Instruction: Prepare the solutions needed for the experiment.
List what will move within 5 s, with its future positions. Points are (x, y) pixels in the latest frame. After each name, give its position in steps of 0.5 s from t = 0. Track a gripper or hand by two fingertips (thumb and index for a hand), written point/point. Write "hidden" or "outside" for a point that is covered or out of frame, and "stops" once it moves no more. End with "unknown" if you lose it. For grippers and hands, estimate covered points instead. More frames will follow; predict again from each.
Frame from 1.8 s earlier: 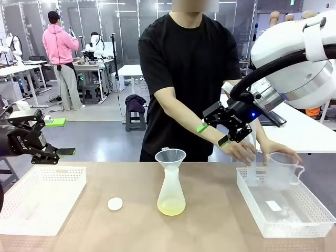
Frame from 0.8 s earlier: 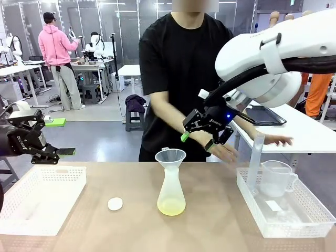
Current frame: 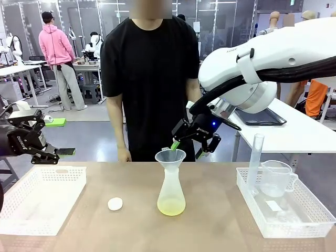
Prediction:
clear plastic funnel: (171, 163) (171, 163) (171, 163) (171, 163) (171, 163) (172, 161) (172, 151) (171, 141) (171, 133) (190, 131) (224, 132)
hand on the left: (130, 161)/(126, 166) (133, 161)/(130, 166) (140, 160)/(136, 166) (141, 160)/(137, 167) (136, 161)/(132, 167) (133, 161)/(128, 167) (132, 161)/(128, 167) (132, 161)/(128, 167) (133, 161)/(128, 167) (133, 161)/(129, 167) (138, 160)/(133, 167)
hand on the right: (198, 150)/(203, 155) (199, 151)/(203, 157) (204, 155)/(208, 160) (207, 160)/(212, 162) (205, 160)/(210, 163) stops
robot's right gripper: (196, 158)/(173, 149) (192, 165)/(170, 156) (186, 165)/(172, 159) (182, 165)/(177, 163) (180, 163)/(179, 163) (181, 163)/(180, 162) (182, 153)/(181, 153) (181, 142)/(180, 141) (182, 134)/(181, 133) (189, 134)/(189, 134) (237, 134)/(236, 134)

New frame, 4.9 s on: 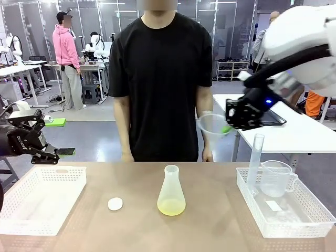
clear plastic funnel: (214, 130) (264, 138) (276, 147) (279, 156) (282, 166) (282, 179) (281, 193) (281, 207) (281, 211) stops
conical flask with yellow liquid: (171, 193) (171, 193) (168, 190) (164, 186) (160, 182) (159, 180) (159, 178) (159, 176) (162, 173) (161, 171) (159, 174)
white screw cap: (115, 204) (115, 204) (115, 204) (115, 204) (115, 204) (126, 190) (141, 173) (155, 156) (160, 151) (160, 149) (158, 152)
hand on the left: (133, 161)/(130, 167) (157, 158)/(148, 169) (162, 157)/(154, 170) (161, 156)/(157, 170) (160, 156)/(161, 170) (160, 154)/(160, 166) (160, 152)/(159, 162) (160, 150)/(158, 157) (162, 143)/(157, 150) (163, 136)/(156, 145) (159, 143)/(156, 153)
hand on the right: (203, 161)/(208, 164) (204, 160)/(209, 163) (204, 159)/(208, 162) (203, 158)/(206, 161) (202, 156)/(205, 160) (192, 155)/(192, 161) (179, 155)/(177, 163) (166, 154)/(162, 165) (165, 151)/(161, 162) (165, 148)/(162, 160) (169, 148)/(167, 159)
robot's right gripper: (225, 133)/(225, 133) (278, 142)/(278, 142) (299, 149)/(298, 149) (298, 150)/(297, 149) (296, 165)/(295, 164) (298, 181)/(294, 178) (298, 182)/(293, 179) (297, 181)/(294, 180) (297, 181)/(294, 180) (297, 181)/(294, 180) (273, 163)/(271, 161)

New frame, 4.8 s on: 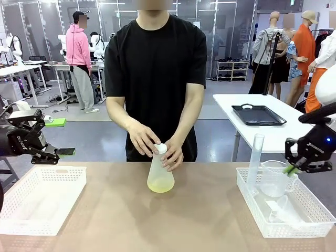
clear plastic funnel: (282, 212) (282, 212) (282, 212) (282, 212) (282, 212) (282, 212) (282, 212) (282, 212) (280, 205) (270, 167) (261, 134)
conical flask with yellow liquid: (161, 171) (158, 178) (155, 186) (152, 192) stops
white screw cap: (160, 149) (157, 156) (154, 163) (151, 169) stops
clear measuring cup with handle: (276, 178) (276, 178) (276, 178) (276, 178) (276, 178) (276, 178) (276, 178) (276, 178) (274, 173) (265, 145) (256, 119)
clear graduated cylinder: (254, 166) (254, 166) (254, 166) (254, 166) (254, 166) (254, 166) (254, 166) (254, 166) (253, 161) (247, 133) (242, 109)
white perforated basket: (283, 203) (283, 203) (283, 203) (283, 203) (283, 203) (283, 203) (283, 203) (283, 203) (281, 196) (267, 162) (257, 131)
hand on the left: (160, 142)/(158, 153) (157, 143)/(154, 152) (154, 144)/(150, 152) (148, 147)/(143, 154) (126, 159)/(121, 166) (133, 160)/(129, 165) (193, 149)/(192, 154) (251, 186)/(255, 197) (295, 208)/(301, 222) (277, 171)/(277, 180) (263, 136)/(260, 141)
hand on the right: (165, 148)/(162, 159) (175, 149)/(174, 158) (185, 151)/(186, 157) (193, 152)/(195, 156) (190, 149)/(192, 154) (193, 149)/(196, 152) (206, 141)/(209, 146) (228, 155)/(233, 158) (245, 161)/(251, 163) (247, 137)/(252, 137) (244, 114)/(250, 113)
robot's left gripper: (66, 123)/(75, 150) (66, 123)/(75, 150) (66, 123)/(75, 150) (66, 123)/(75, 150) (66, 123)/(75, 150) (66, 123)/(75, 150) (66, 123)/(75, 150) (81, 118)/(88, 142) (103, 112)/(110, 127) (121, 120)/(123, 126) (121, 120)/(123, 127)
robot's right gripper: (286, 173)/(284, 171) (261, 151)/(259, 149) (253, 142)/(250, 132) (253, 149)/(250, 123) (252, 154)/(251, 125) stops

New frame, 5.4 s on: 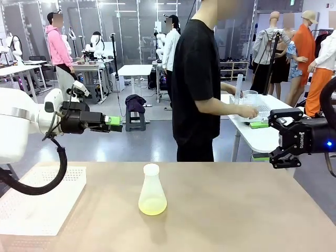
clear graduated cylinder: (238, 92) (242, 95) stops
hand on the left: (258, 111)/(256, 115) (261, 111)/(259, 115) (262, 117)/(262, 122) (260, 130)/(264, 135) (260, 130)/(264, 135) (264, 130)/(269, 135) stops
hand on the right: (237, 96)/(243, 96) (242, 99)/(248, 99) (241, 103)/(247, 102) (232, 106)/(237, 104) (232, 106)/(237, 104) (232, 106)/(237, 104) (230, 106)/(236, 105) outside outside outside outside
robot's left gripper: (121, 121)/(124, 127) (122, 140)/(125, 134) (124, 142)/(126, 134) (126, 144)/(129, 133) (129, 161)/(136, 146) (130, 166)/(137, 151) (135, 177)/(145, 162) (141, 179)/(151, 165) (149, 181)/(159, 168) (151, 186)/(163, 173) (153, 188)/(165, 177)

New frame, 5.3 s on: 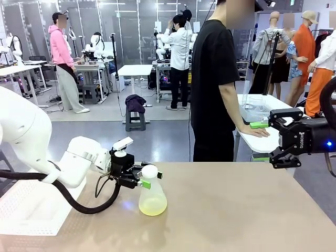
conical flask with yellow liquid: (152, 193) (148, 194) (146, 193) (133, 170) (101, 145) (63, 142) (48, 156) (51, 167) (52, 173) (54, 180) (56, 183)
white screw cap: (150, 171) (146, 170) (146, 169) (134, 146) (101, 121) (59, 118) (42, 132) (45, 143) (47, 149) (49, 156) (51, 160)
robot's left gripper: (155, 185)/(163, 178) (160, 181)/(161, 181) (160, 181)/(162, 179) (148, 159)/(151, 156) (119, 129)/(121, 127) (73, 127)/(75, 124) (59, 140)/(60, 138) (61, 149)/(62, 146) (65, 158)/(66, 155) (65, 164)/(67, 161) (62, 170)/(66, 161)

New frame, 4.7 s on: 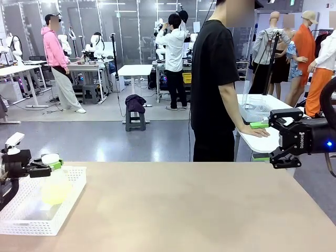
robot's left gripper: (65, 166)/(67, 162) (61, 171)/(66, 161) (57, 173)/(63, 161) (57, 173)/(62, 161) (57, 173)/(62, 161) (57, 174)/(62, 161) (44, 176)/(50, 162) (21, 169)/(29, 156) (8, 144)/(29, 143) (18, 108)/(47, 123) (55, 114)/(73, 136)

